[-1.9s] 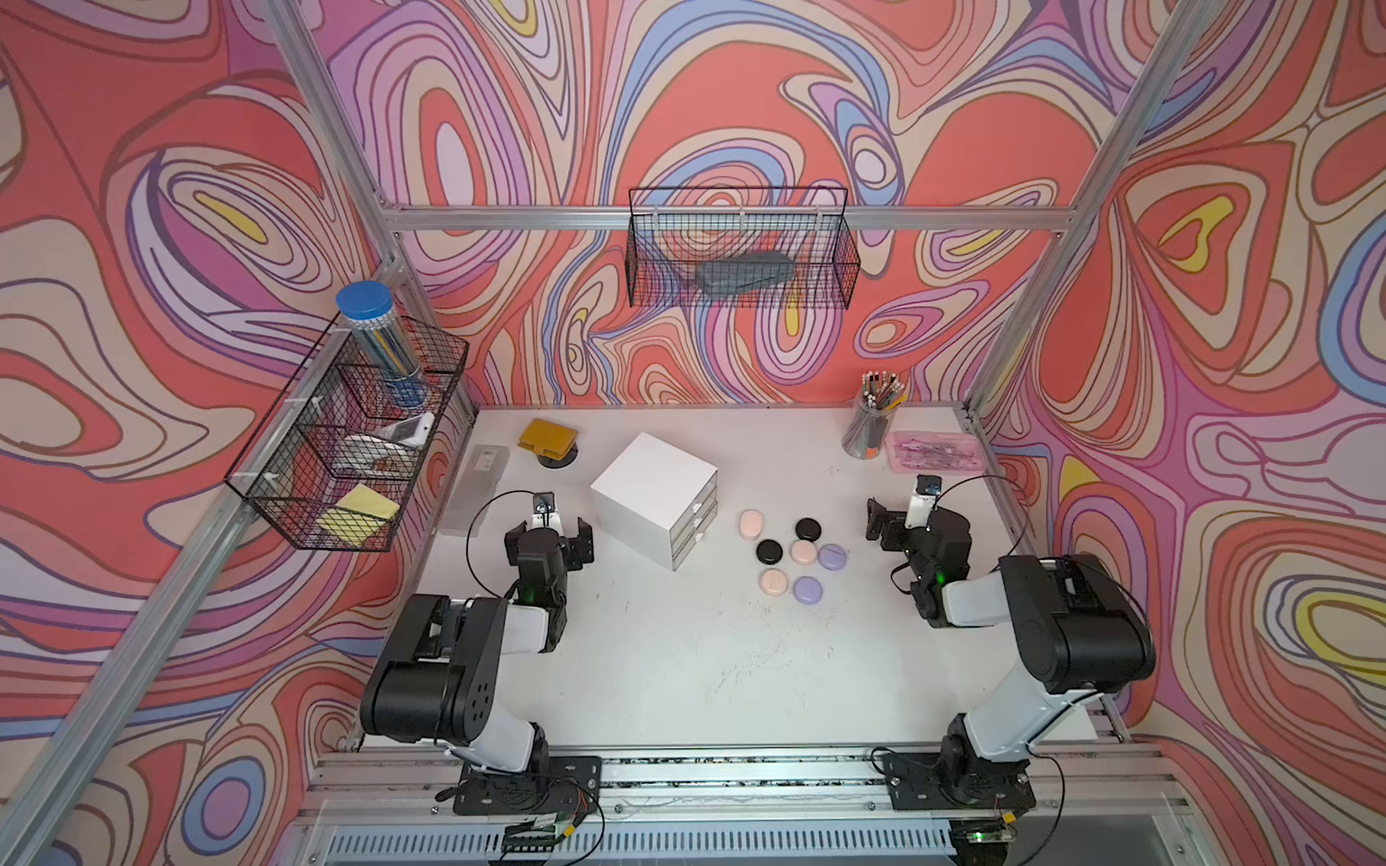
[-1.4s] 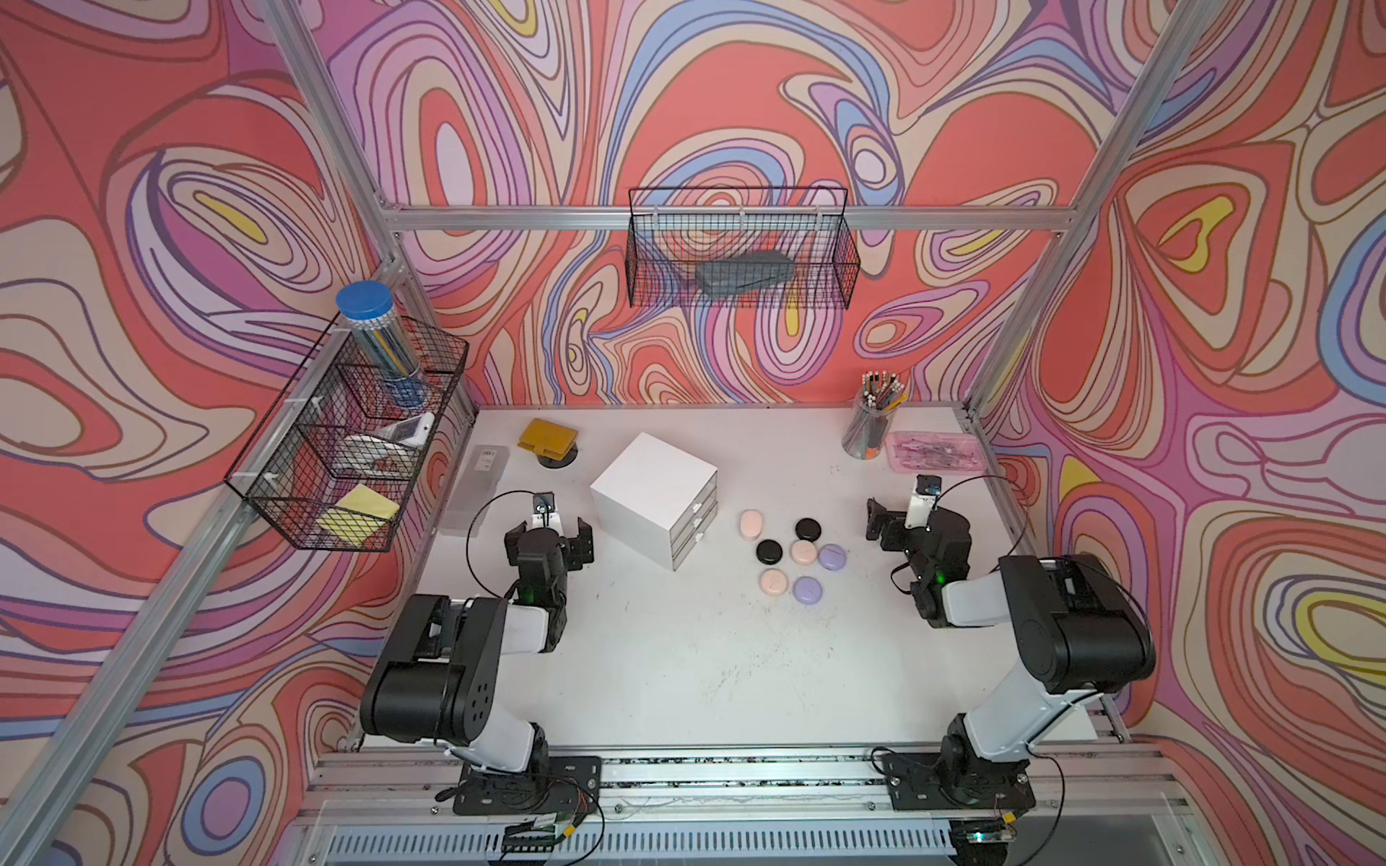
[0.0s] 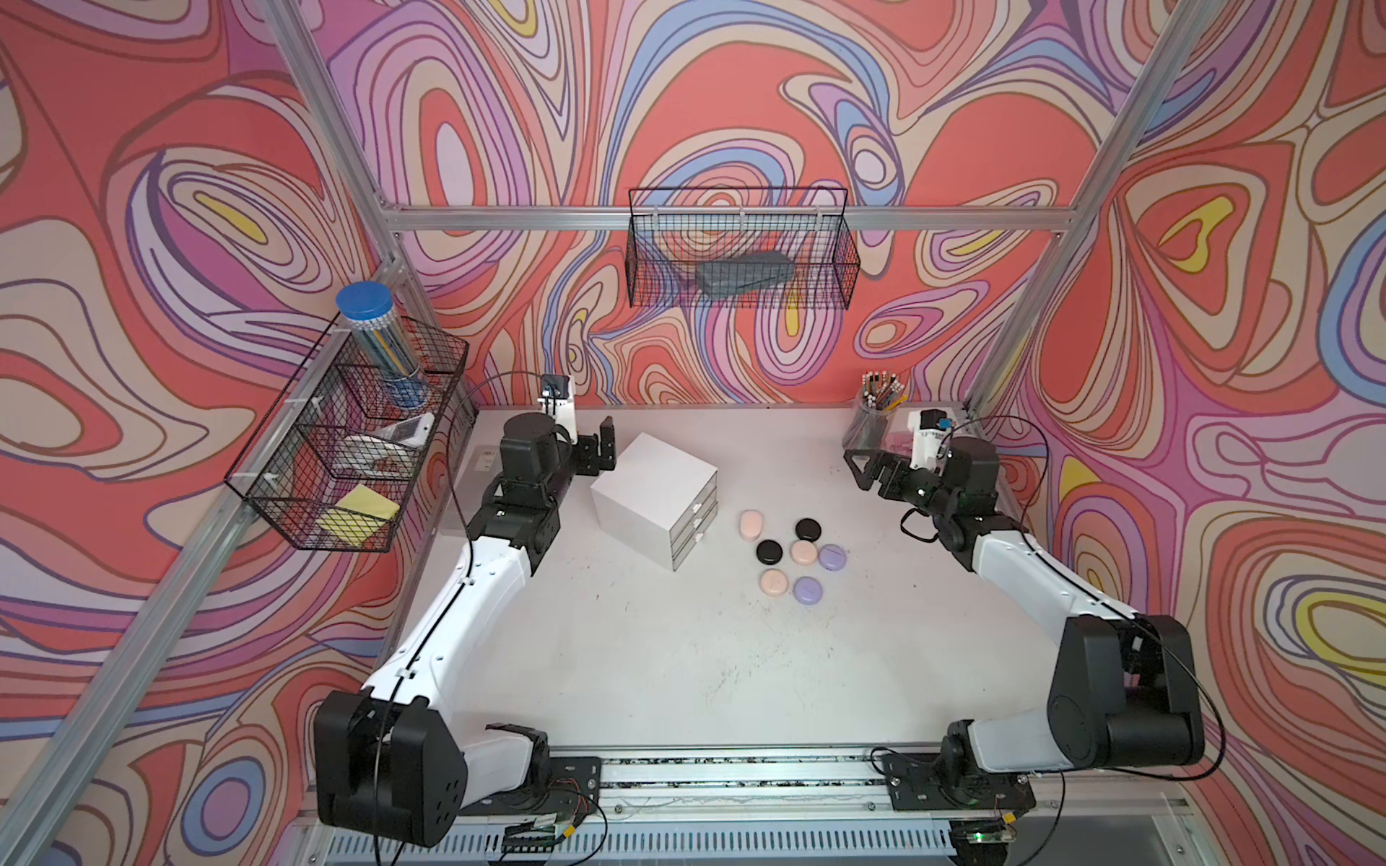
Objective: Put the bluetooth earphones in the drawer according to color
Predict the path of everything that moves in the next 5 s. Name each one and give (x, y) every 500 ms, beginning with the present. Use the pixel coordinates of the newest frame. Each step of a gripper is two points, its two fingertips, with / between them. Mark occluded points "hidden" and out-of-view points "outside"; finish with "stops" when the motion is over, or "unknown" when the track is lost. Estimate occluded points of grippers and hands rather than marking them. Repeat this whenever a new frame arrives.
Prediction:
left gripper: (548, 427)/(609, 418) (606, 444)/(643, 442) (635, 446)/(656, 449) (640, 455)/(653, 463) (642, 460)/(650, 472) (649, 463)/(650, 476) stops
right gripper: (845, 455)/(890, 448) (780, 465)/(821, 457) (738, 480)/(777, 471) (713, 489)/(746, 478) (701, 496)/(725, 486) (696, 503)/(711, 496) (693, 504)/(701, 498) (690, 501)/(696, 496) (687, 500)/(693, 496) (693, 504)/(698, 499) (704, 508)/(708, 504)

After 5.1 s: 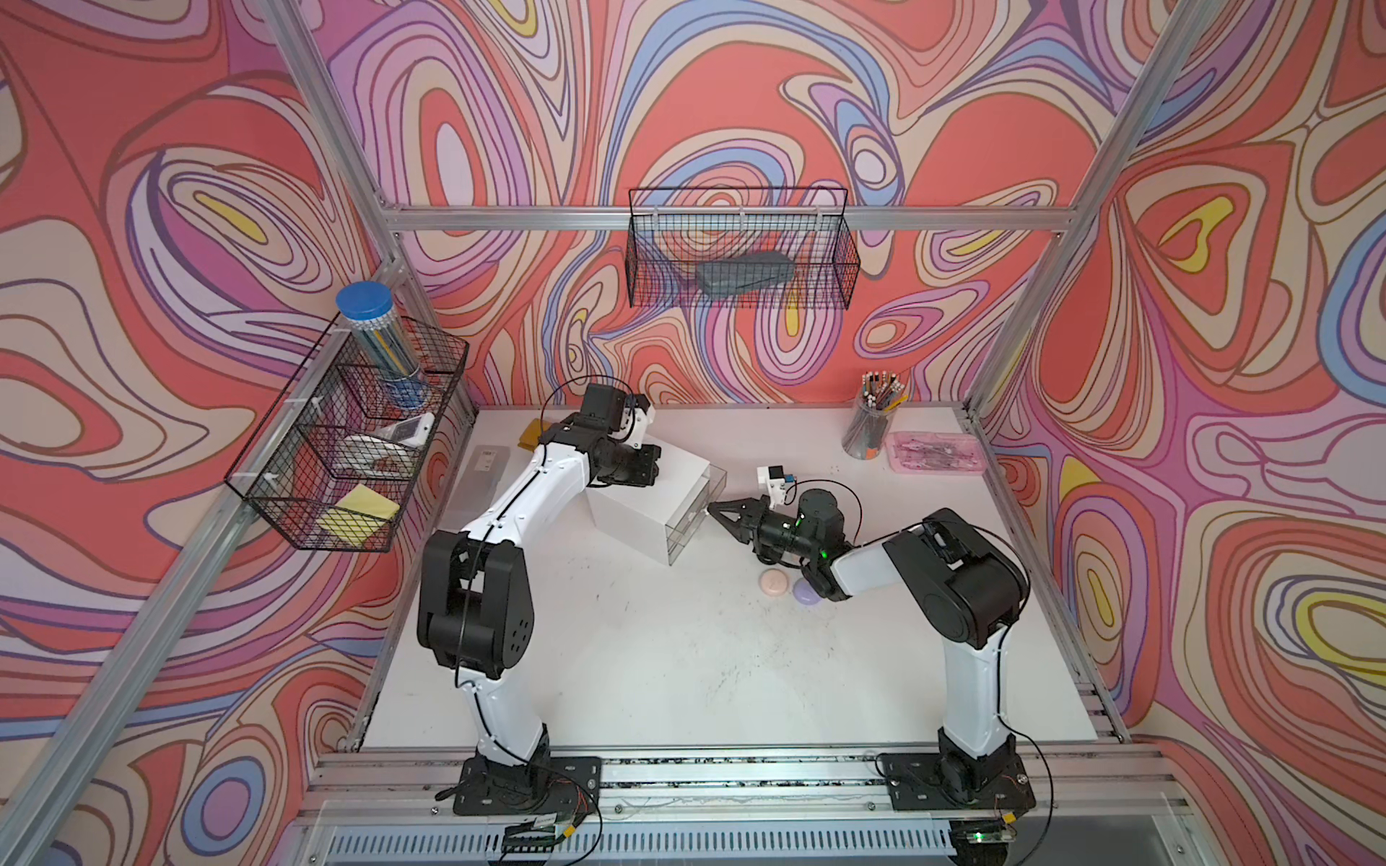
right gripper: (706, 509)/(710, 504) (714, 512)/(718, 508) (719, 514)/(723, 509) (724, 513)/(732, 506) (729, 508)/(746, 499) (756, 442)/(780, 435) (801, 530)/(836, 522) (819, 556)/(853, 552) stops

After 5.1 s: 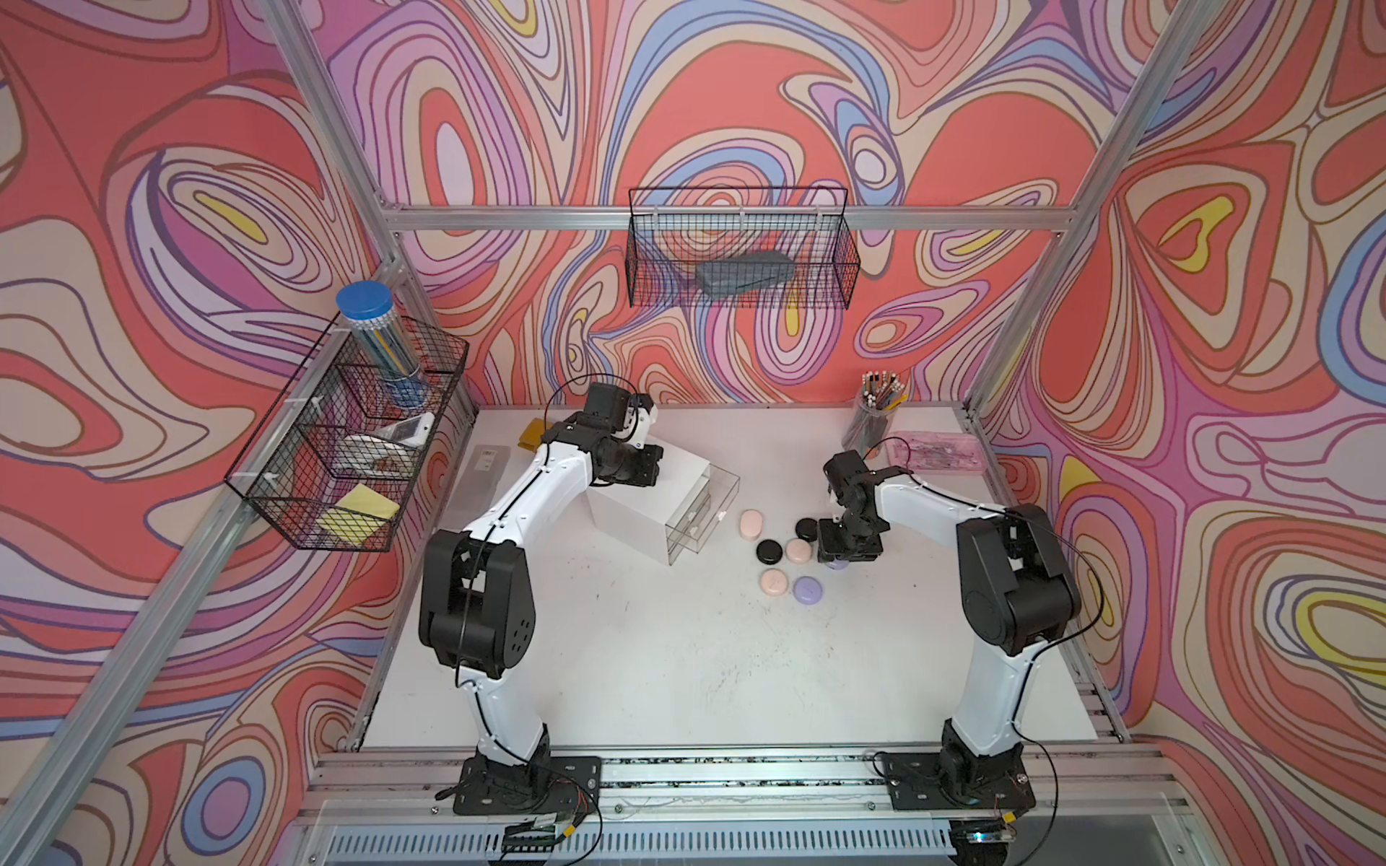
purple earphone case: (834, 556) hidden hidden hidden hidden (704, 500) stops
right gripper: (819, 556)/(849, 554) (814, 515)/(845, 515) (751, 470)/(775, 465) (705, 487)/(729, 480) (692, 492)/(717, 485) (689, 496)/(721, 487) (707, 504)/(740, 492) (752, 538)/(789, 527) (777, 573)/(819, 564) (784, 594)/(829, 585) (785, 595)/(827, 588)

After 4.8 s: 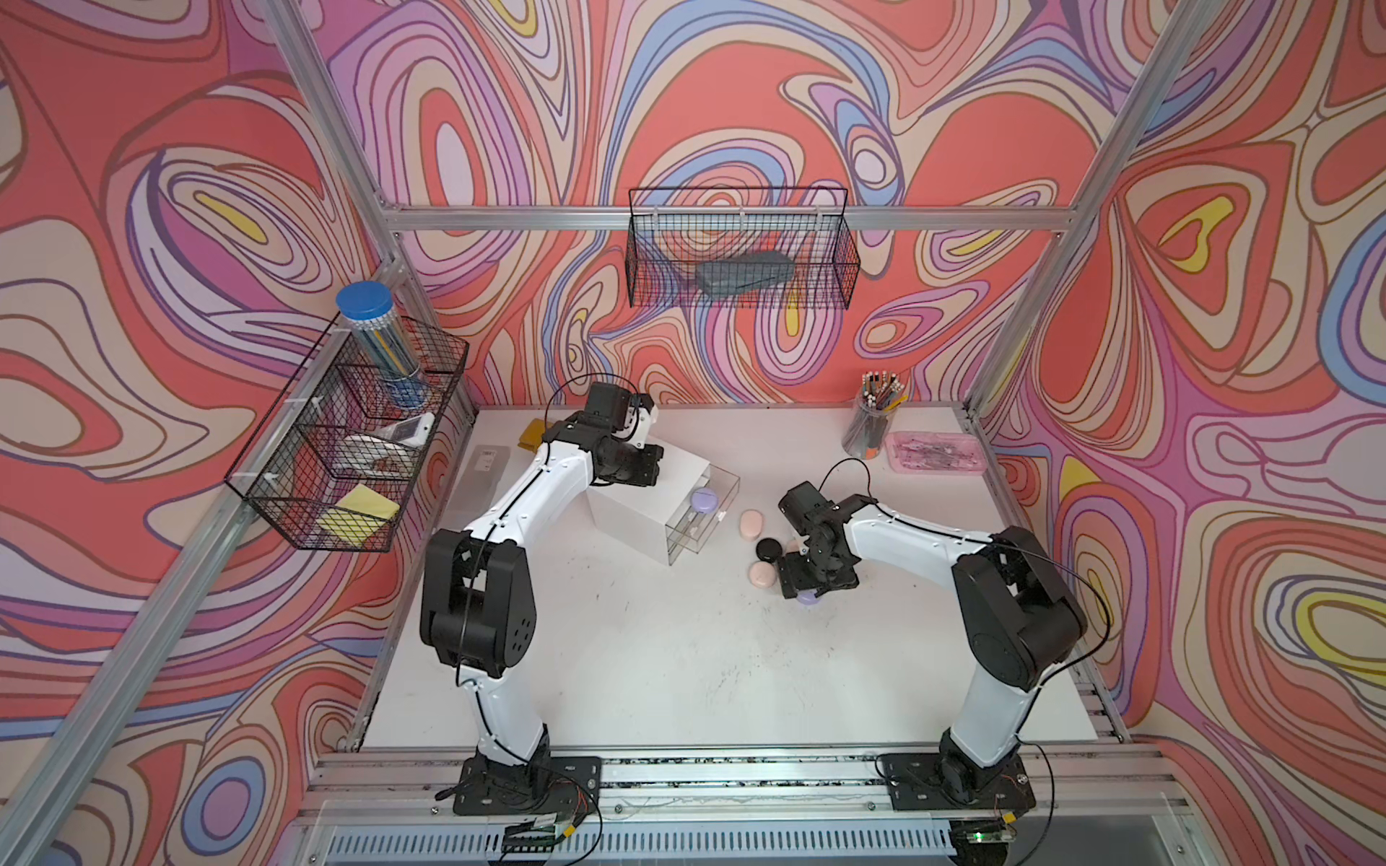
purple earphone case: (808, 589) (808, 589) (808, 589) (808, 582) hidden hidden hidden hidden (692, 511) (684, 522) (684, 522)
right gripper: (784, 595)/(829, 587) (787, 595)/(822, 590) (790, 595)/(821, 591) (790, 588)/(821, 584) (768, 523)/(795, 518) (735, 480)/(759, 473) (702, 486)/(725, 481) (688, 498)/(712, 493) (682, 503)/(711, 498) (678, 500)/(713, 496) (694, 502)/(719, 498)

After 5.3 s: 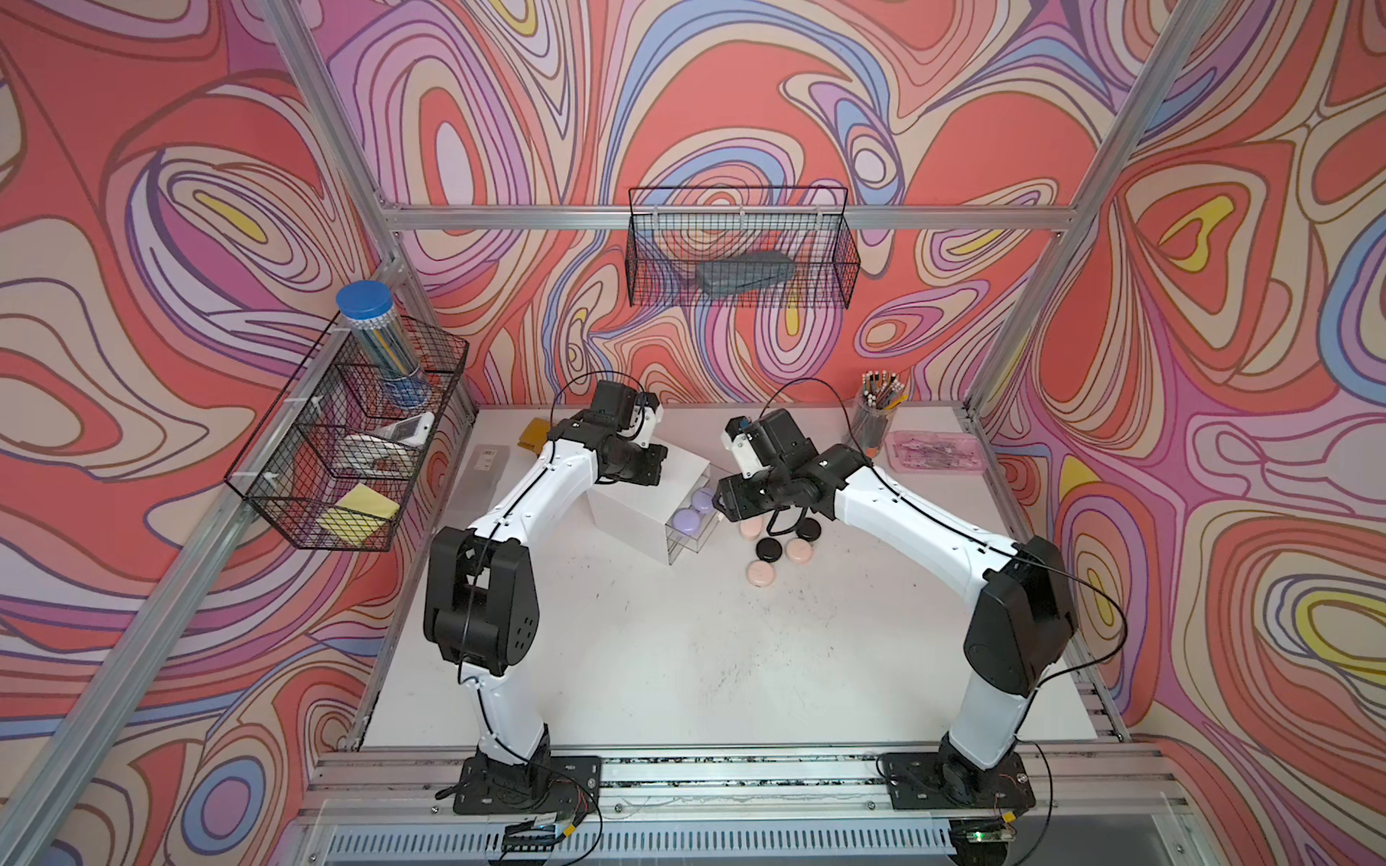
clear top drawer: (686, 498) (686, 498) (685, 498) (679, 496) (669, 491) (663, 489) stops
right gripper: (713, 504)/(725, 502) (727, 517)/(732, 511) (724, 520)/(728, 514) (715, 516)/(719, 509) (704, 509)/(708, 502) (698, 506)/(702, 499) (692, 503)/(696, 496) (697, 505)/(702, 499) (708, 513)/(715, 507) (697, 507)/(719, 496) (700, 526)/(723, 515)

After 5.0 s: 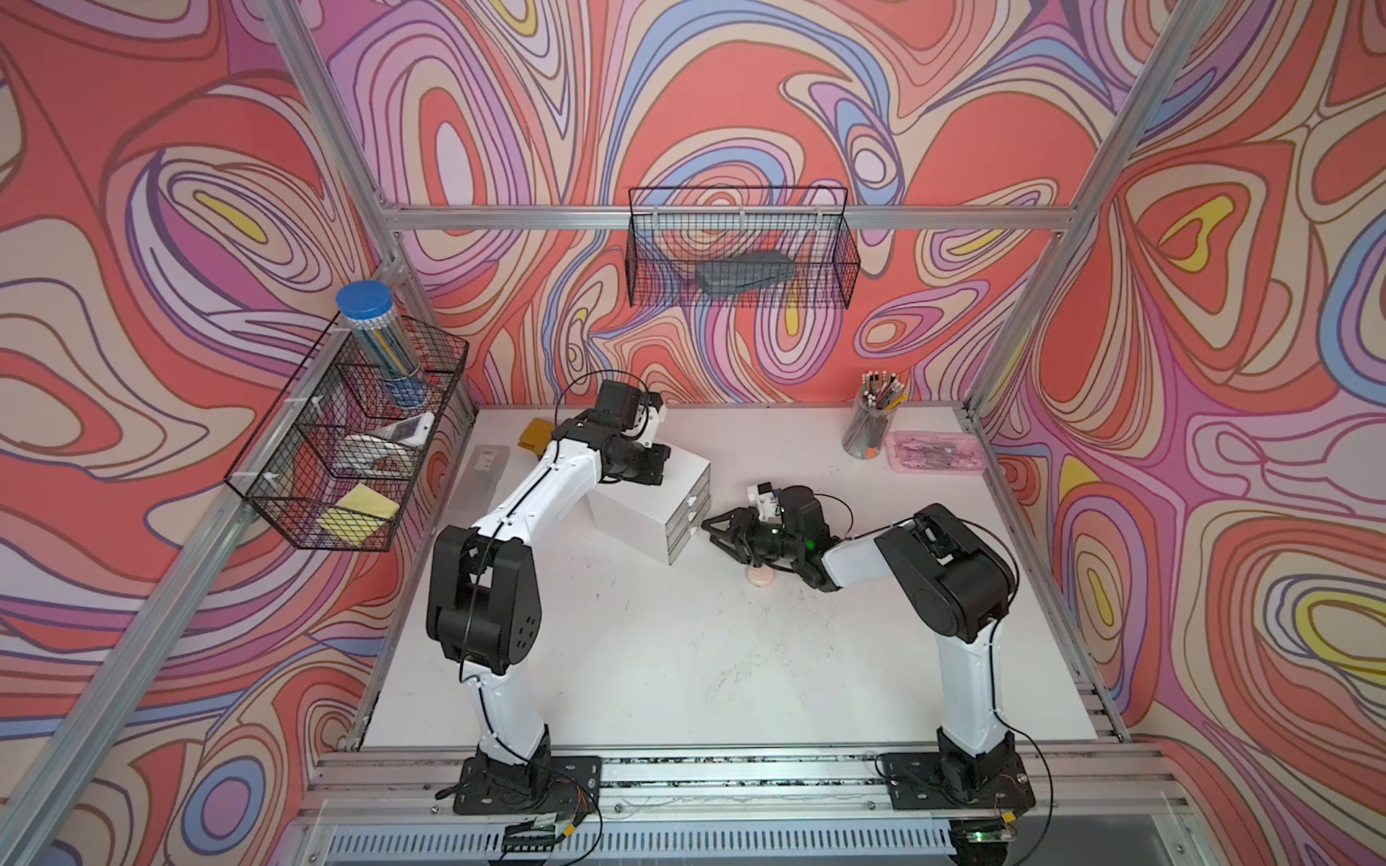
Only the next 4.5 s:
right gripper: (700, 526)/(723, 515) (695, 515)/(717, 507) (691, 507)/(708, 498) (691, 507)/(704, 500) (685, 511)/(697, 504) stops

